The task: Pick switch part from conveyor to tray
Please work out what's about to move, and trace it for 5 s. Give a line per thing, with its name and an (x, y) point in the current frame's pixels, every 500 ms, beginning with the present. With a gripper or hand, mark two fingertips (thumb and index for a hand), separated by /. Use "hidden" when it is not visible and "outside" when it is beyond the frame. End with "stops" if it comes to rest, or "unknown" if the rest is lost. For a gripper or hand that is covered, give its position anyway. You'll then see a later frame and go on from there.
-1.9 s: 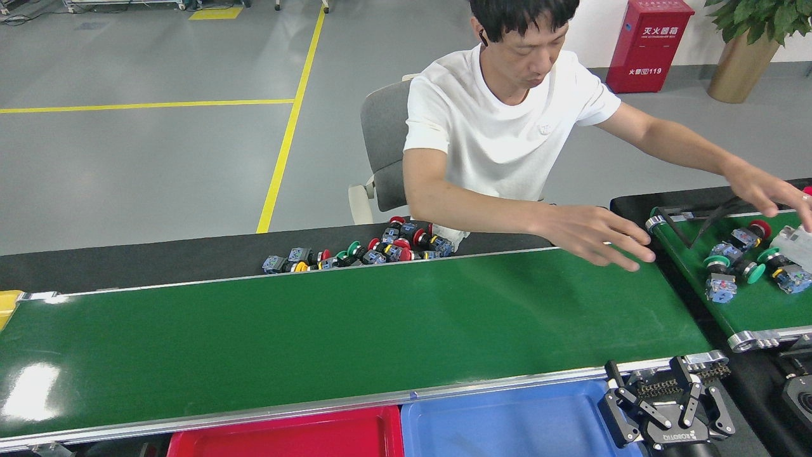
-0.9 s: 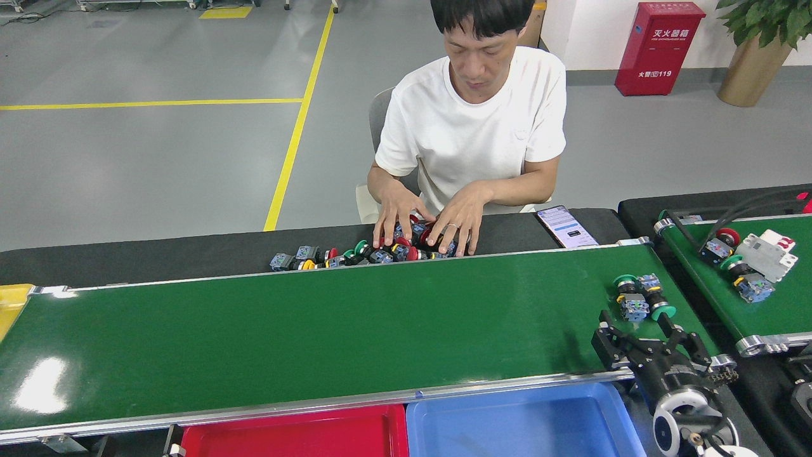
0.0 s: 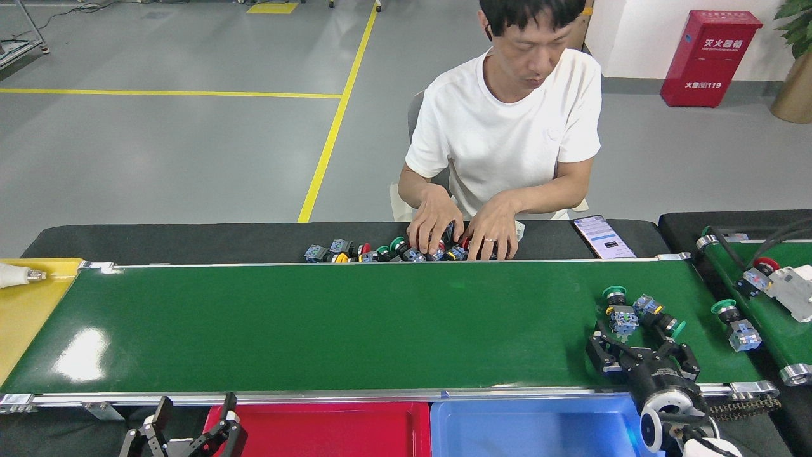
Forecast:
green push-button switch: (619, 312) (594, 310) (482, 372) (383, 435) hidden hidden hidden hidden hidden hidden hidden
green push-button switch: (658, 317) (637, 317) (608, 319) (581, 320) (553, 319) (519, 317) (488, 317) (462, 317) (434, 316) (401, 317) (374, 314)
green push-button switch: (736, 325) (719, 334) (692, 336) (665, 336) (636, 335) (601, 331) (568, 326) (542, 320) (505, 324) (476, 333) hidden
red push-button switch: (759, 275) (758, 289) (738, 299) (714, 305) (687, 304) (652, 300) (623, 300) (600, 300) (575, 297) (543, 295) (512, 294)
white circuit breaker: (794, 292) (796, 308) (759, 323) (713, 336) (684, 334) (648, 330) (616, 330) (593, 328) (566, 324) (532, 322) (499, 321)
red push-button switch: (454, 248) (459, 244) hidden hidden (776, 322) (719, 322) (680, 322) (655, 323) (626, 322) (592, 320) (560, 319)
red push-button switch: (435, 253) (443, 247) hidden hidden (800, 293) (771, 292) (731, 312) (695, 332) (664, 335) (630, 332) (596, 330)
white circuit breaker: (505, 236) (510, 240) (509, 242) (509, 242) (506, 242) (613, 240) (781, 273) (790, 303) (749, 304) (691, 302) (659, 302)
red push-button switch: (439, 237) (442, 237) (440, 237) (442, 238) (448, 238) (450, 237) (455, 222) (633, 229) (786, 257) (767, 265) (751, 263)
red push-button switch: (414, 254) (426, 253) (434, 252) (438, 253) (440, 254) (443, 250) (455, 235) (638, 241) (802, 266) (805, 290) (794, 307)
red push-button switch: (425, 237) (428, 236) (425, 233) (427, 233) (434, 235) (437, 235) (446, 221) (632, 228) (797, 250) (786, 260) (772, 268)
yellow push-button switch: (359, 256) (370, 256) (372, 256) (372, 256) (365, 255) (352, 254) (351, 254) (354, 254) (352, 254) (347, 254) (343, 254)
green push-button switch: (377, 255) (385, 254) (388, 254) (391, 254) (395, 254) (390, 255) (389, 255) (392, 255) (390, 255) (385, 256) (381, 256)
human hand on the left: (458, 237)/(434, 251) (457, 228)/(436, 247) (454, 230)/(427, 244) (454, 239)/(423, 245) (460, 241)/(430, 248) (458, 240)/(434, 246) (465, 221)/(453, 232) (647, 216)/(646, 243) (805, 244)/(809, 276) (662, 247)/(657, 268) (415, 241)/(390, 254)
human hand on the right: (462, 241)/(471, 259) (465, 235)/(476, 254) (629, 238)/(641, 261) (741, 233)/(759, 254) (588, 224)/(606, 238) (588, 239)/(616, 252) (729, 220)/(767, 233) outside outside outside (429, 196)/(428, 208)
robot's left gripper: (176, 400)/(235, 397) (207, 400)/(264, 401) (209, 396)/(266, 398) (212, 392)/(269, 395) (212, 395)/(268, 398) (192, 399)/(251, 402) (189, 397)/(250, 402) (189, 396)/(250, 400) (266, 345)/(320, 363) (320, 312)/(365, 333) (343, 303)/(387, 325)
robot's right gripper: (651, 330)/(603, 327) (598, 322)/(594, 322) (522, 324)/(520, 324) (400, 429)/outside (537, 311)/(493, 330) (687, 382)/(632, 380) (611, 350)/(558, 351) (567, 326)/(520, 327) (514, 319)/(509, 320) (443, 399)/(433, 408) (417, 402)/(377, 447)

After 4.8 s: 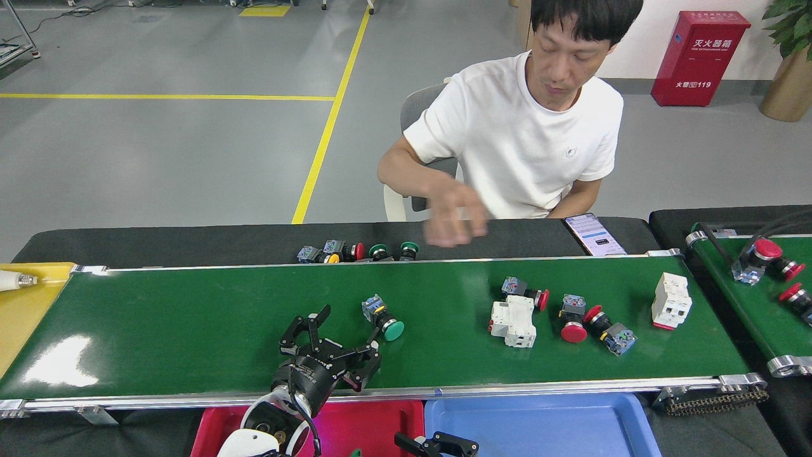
green push-button switch: (382, 317) (364, 310) (342, 311) (311, 351) (286, 421) (293, 425) (293, 426) (287, 432) stops
red push-button switch: (524, 294) (497, 294) (468, 294) (452, 296) (431, 297) (406, 297) (378, 298) (339, 299) (312, 297) (291, 292) (270, 291)
white circuit breaker: (513, 321) (482, 321) (452, 322) (434, 324) (412, 324) (385, 325) (356, 326) (316, 329) (290, 326) (277, 321) (263, 327)
red push-button switch: (572, 319) (543, 318) (512, 318) (493, 320) (464, 315) (438, 315) (409, 316) (370, 317) (340, 318) (324, 302) (310, 298)
red push-button switch: (610, 330) (579, 330) (549, 329) (528, 333) (483, 353) (409, 433) (362, 453) (346, 456) stops
white circuit breaker: (671, 301) (642, 301) (611, 300) (596, 306) (576, 309) (549, 310) (520, 310) (480, 307) (449, 308) (422, 308) (395, 308)
red push-button switch: (755, 260) (734, 269) (670, 282) (648, 280) (631, 285) (606, 285) (579, 285) (541, 281) (512, 281) (488, 281) (464, 283)
red push-button switch: (804, 305) (779, 308) (739, 309) (691, 336) (672, 342) (645, 343) (615, 342) (574, 337) (543, 336) (515, 336) (490, 337)
red push-button switch: (777, 264) (765, 270) (750, 272) (747, 291) (699, 311) (674, 313) (647, 312) (606, 308) (576, 307) (551, 308) (525, 309)
yellow push-button switch: (343, 255) (359, 252) (432, 242) (444, 238) (478, 233) (609, 235) (681, 303) (655, 304) (626, 303) (600, 304) (575, 306)
red push-button switch: (344, 250) (361, 248) (440, 237) (461, 231) (492, 219) (628, 226) (722, 311) (695, 317) (664, 316) (638, 317) (613, 319)
yellow push-button switch: (318, 255) (338, 255) (433, 252) (494, 246) (513, 236) (514, 233) (525, 220) (633, 176) (756, 279) (779, 322) (712, 324)
green push-button switch: (381, 256) (397, 256) (477, 252) (519, 249) (536, 248) (538, 248) (542, 240) (632, 202) (757, 270) (784, 294) (758, 298)
green push-button switch: (407, 255) (424, 254) (498, 251) (533, 250) (551, 250) (552, 250) (555, 248) (644, 219) (767, 266) (797, 283) (777, 287)
human hand on the left: (482, 231)/(459, 242) (376, 245)/(351, 262) (454, 230)/(435, 256) (473, 229)/(449, 247) (500, 209)/(491, 237) (636, 209)/(630, 243) (738, 284)/(722, 316) (592, 227)/(592, 251) (547, 220)/(546, 235) (566, 227)/(564, 241) (588, 232)/(588, 250)
human hand on the right: outside (434, 203)/(435, 216) (464, 235)/(475, 251) (500, 235)/(509, 252) (525, 232)/(530, 246) (523, 236)/(535, 251) (533, 233)/(539, 246) (624, 181)/(636, 201) (737, 252)/(749, 271) (684, 205)/(695, 221) outside
robot's left gripper: (334, 310)/(379, 332) (339, 299)/(382, 320) (349, 303)/(351, 304) (313, 364)/(316, 366) (260, 412)/(308, 443) (173, 405)/(230, 407) (164, 396)/(224, 396) (251, 356)/(304, 366) (261, 328)/(312, 336) (264, 315)/(312, 321) (282, 310)/(286, 311)
robot's right gripper: (409, 432)/outside (537, 322)/(487, 335) (616, 362)/(561, 365) (541, 327)/(512, 334) (495, 325)/(488, 328) (452, 410)/(426, 447) (436, 379)/(396, 419) (621, 366)/(571, 376) (605, 370)/(550, 375) (523, 335)/(482, 340) (490, 332)/(489, 332)

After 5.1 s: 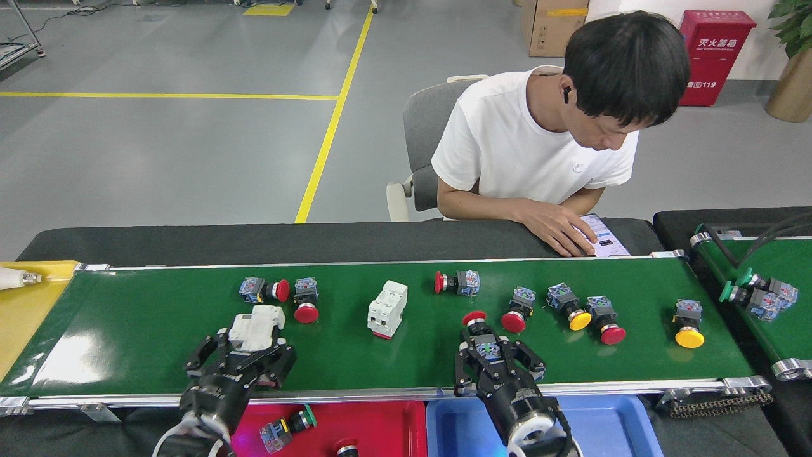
red push-button switch: (264, 291) (246, 289) (213, 292) (176, 297) (148, 300) (134, 293) (114, 290) (81, 294) (46, 299) (13, 304) (13, 296)
white circuit breaker: (258, 330) (219, 384) (290, 390) (390, 399) (458, 431) (475, 438) stops
red push-button switch: (306, 300) (285, 299) (253, 302) (216, 306) (186, 308) (172, 303) (151, 300) (116, 304) (87, 307) (58, 309) (27, 314)
white circuit breaker: (387, 308) (365, 310) (330, 312) (292, 315) (262, 317) (244, 313) (219, 311) (185, 313) (163, 318) (187, 337) (282, 386)
red push-button switch: (457, 283) (438, 284) (406, 285) (370, 286) (343, 288) (327, 287) (304, 284) (273, 287) (244, 290) (217, 291) (193, 291)
red push-button switch: (482, 338) (400, 420) (370, 441) (364, 442) (360, 442) (368, 442) (370, 439) (366, 440) (367, 441) (374, 441) (375, 442)
red push-button switch: (518, 310) (497, 311) (464, 312) (428, 313) (399, 313) (380, 312) (356, 311) (323, 314) (295, 315) (266, 316) (240, 316)
yellow push-button switch: (568, 307) (548, 310) (516, 310) (480, 308) (451, 308) (433, 310) (408, 310) (375, 311) (346, 311) (318, 313) (292, 314)
red push-button switch: (605, 320) (585, 323) (551, 323) (513, 321) (485, 321) (466, 322) (442, 322) (402, 345) (335, 431) (327, 437) (329, 437)
yellow push-button switch: (688, 324) (672, 329) (638, 328) (600, 325) (571, 325) (551, 329) (526, 329) (493, 329) (462, 329) (433, 330) (406, 331)
green push-button switch: (751, 300) (710, 332) (672, 336) (633, 332) (604, 330) (584, 336) (558, 336) (525, 336) (494, 335) (464, 337) (437, 339)
green push-button switch: (771, 288) (741, 314) (696, 327) (654, 326) (624, 325) (606, 330) (580, 331) (546, 330) (515, 330) (486, 332) (459, 333)
human hand on the left: (591, 234)/(593, 253) (602, 236)/(603, 256) (600, 228)/(597, 246) (592, 220)/(586, 236) (588, 220)/(582, 237) (601, 222)/(593, 243) (606, 234)/(606, 252) (591, 225)/(591, 240) stops
robot's left gripper: (261, 321)/(266, 321) (218, 380)/(224, 381) (268, 383)/(274, 386) (443, 404)/(457, 424) (441, 395)/(479, 448) (225, 361)/(278, 374) (155, 348)/(211, 353) (156, 316)/(209, 318) (178, 313)/(180, 313) (167, 344)/(170, 344) (286, 384)/(290, 386)
robot's right gripper: (479, 332)/(478, 333) (415, 415)/(365, 447) (503, 330)/(450, 343) (629, 364)/(571, 363) (630, 364)/(572, 364) (514, 320)/(463, 327) (447, 327)/(444, 327) (408, 349)/(400, 353) (377, 397)/(331, 441) (566, 318)/(515, 326) (567, 341)/(517, 352)

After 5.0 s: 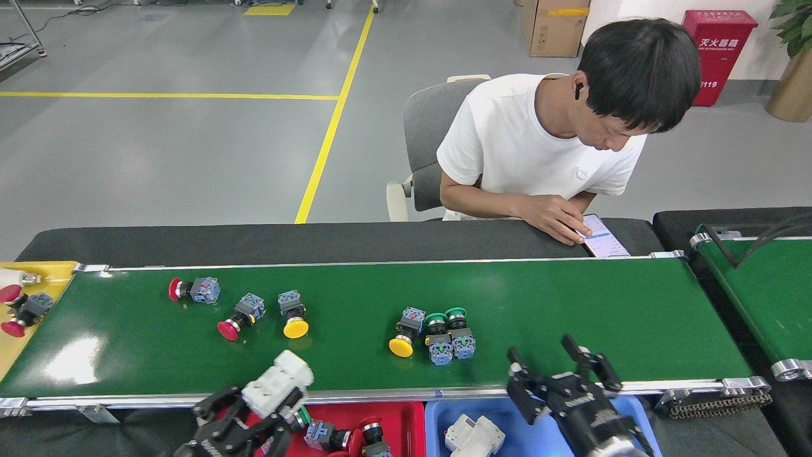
green push-button switch: (284, 429) (282, 430) (281, 430) (275, 432) (275, 433) (275, 433) (272, 433) (270, 434) (268, 434) (272, 433) (276, 432)
red push-button switch: (13, 296) (15, 308) (15, 311) (6, 323) (6, 325) (8, 325) (6, 326) (4, 328) (2, 331) (3, 322) (5, 312)
red push-button switch: (28, 314) (10, 333) (10, 334) hidden hidden hidden hidden hidden hidden hidden hidden
white circuit breaker: (277, 385) (404, 406) (419, 419) (451, 445) (419, 441) (402, 440) (400, 441) (398, 441) (396, 441) (400, 441) (403, 441)
red push-button switch: (194, 291) (167, 292) (141, 293) (104, 300) (77, 301) (51, 301) (28, 304) (20, 308) (22, 310) (27, 301) (32, 293)
red push-button switch: (376, 442) (373, 442) (372, 442) (367, 443) stops
red push-button switch: (241, 316) (213, 319) (185, 320) (148, 326) (120, 328) (93, 328) (61, 330) (27, 336) (5, 343) (0, 339) (0, 333)
yellow push-button switch: (293, 314) (263, 315) (236, 317) (201, 322) (172, 324) (144, 324) (114, 326) (83, 329) (51, 332) (24, 334) (12, 336)
red push-button switch: (329, 437) (326, 437) (326, 437) (321, 440) (320, 441) (318, 440) (316, 439) (314, 440) (313, 441) (316, 440) (320, 439)
yellow push-button switch: (407, 331) (378, 333) (349, 333) (314, 337) (284, 339) (255, 340) (223, 342) (192, 343) (180, 343) (216, 395) hidden
green push-button switch: (438, 339) (408, 339) (380, 341) (344, 343) (314, 345) (284, 346) (252, 348) (233, 343) (225, 336) (208, 336) (182, 338)
green push-button switch: (461, 333) (431, 333) (403, 334) (367, 337) (338, 339) (308, 340) (277, 342) (257, 337) (249, 331) (236, 329) (212, 329)
human hand on the left: (586, 223)/(586, 239) (584, 222)/(582, 237) (584, 223)/(582, 241) (578, 227)/(576, 247) (580, 227)/(579, 247) (585, 224)/(582, 240) (584, 218)/(579, 232) (577, 218)/(572, 234) (560, 212)/(557, 228) (415, 211)/(405, 226) (259, 240)/(238, 249)
robot's left gripper: (277, 383)/(280, 386) (411, 403)/(414, 408) (420, 413)/(423, 418) (436, 426)/outside (333, 372)/(375, 410) (107, 405)/(165, 405) (119, 396)/(178, 397) (156, 350)/(209, 353) (190, 333)/(192, 333) (216, 385)/(219, 386) (222, 444)/outside
robot's right gripper: (576, 344)/(525, 355) (501, 322)/(456, 339) (526, 291)/(479, 304) (690, 295)/(635, 297) (694, 307)/(640, 309) (694, 308)/(639, 310) (706, 307)/(649, 306) (704, 309)/(648, 308) (694, 312)/(639, 312) (693, 319)/(638, 319) (694, 326)/(639, 326)

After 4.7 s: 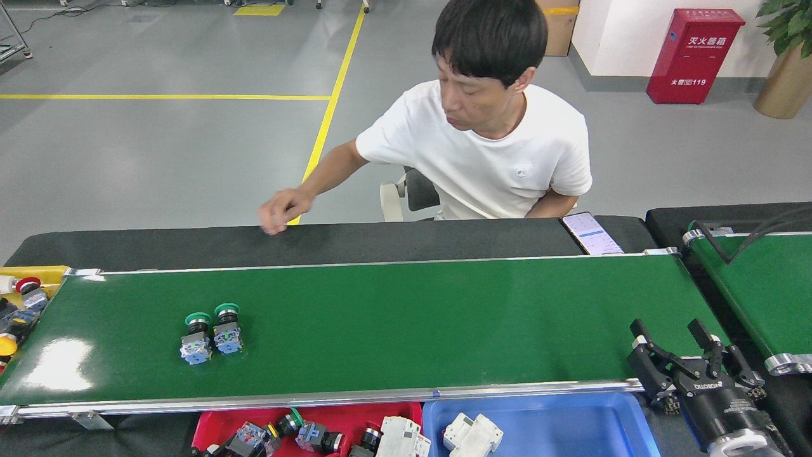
green push-button switch: (277, 432) (275, 432) (275, 432) (270, 433) (269, 433) (267, 434) (270, 433) (269, 434) (260, 436) (254, 438) (260, 436)
red push-button switch: (5, 312) (5, 312) (5, 312) (3, 320) (4, 318) (5, 314) (43, 244) (392, 226) (388, 238) (381, 246) (385, 245)
red push-button switch: hidden hidden hidden hidden hidden hidden (63, 260) (364, 252) (364, 250) (359, 248) (368, 248)
red push-button switch: (32, 293) (32, 293) (32, 293) (25, 301) (25, 300) (22, 300) (22, 301) (19, 302) (11, 309) (1, 308) (329, 257)
red push-button switch: (0, 333) (0, 333) (0, 333) (0, 340) (0, 343) hidden (70, 244) (384, 244) (405, 249) (414, 253) (423, 253)
yellow push-button switch: (13, 334) (12, 337) (10, 338) (4, 345) hidden hidden (66, 251) (368, 243) (388, 245) (399, 247) (414, 244)
green push-button switch: (197, 338) (169, 339) (141, 340) (104, 344) (104, 326) (113, 312) (171, 385) (282, 428) (290, 441) (290, 453) (286, 453)
green push-button switch: (227, 329) (198, 329) (171, 331) (140, 328) (133, 316) (137, 305) (198, 386) (309, 434) (308, 439) (307, 445) (308, 452)
human hand on the left: (289, 216)/(273, 231) (233, 261)/(207, 265) (198, 242)/(171, 246) (21, 310)/(13, 328) (10, 311)/(4, 326) outside (61, 239)/(32, 279) (401, 227)/(398, 251) (175, 270)/(164, 277) (12, 291)/(0, 292) (313, 231)/(304, 243)
human hand on the right: outside outside outside outside outside outside (317, 211)/(310, 223) (373, 197)/(374, 213) (367, 222)/(374, 233) (365, 234)/(381, 243) (391, 236)/(406, 250)
robot's left gripper: (252, 442)/(255, 444) (179, 442)/outside (118, 397)/(178, 396) (85, 358)/(143, 350) (100, 335)/(148, 328) (129, 315)/(134, 314) (185, 394)/(190, 396) (292, 435)/(309, 452) (244, 422)/(289, 456) (105, 442)/(165, 443) (111, 430)/(173, 427)
robot's right gripper: (693, 325)/(639, 325) (694, 326)/(639, 326) (693, 327)/(638, 327) (691, 327)/(636, 327) (691, 328)/(636, 328) (692, 330)/(637, 330) (720, 331)/(663, 328) (725, 333)/(668, 330) (703, 369)/(642, 372) (701, 361)/(642, 360) (689, 367)/(632, 368)

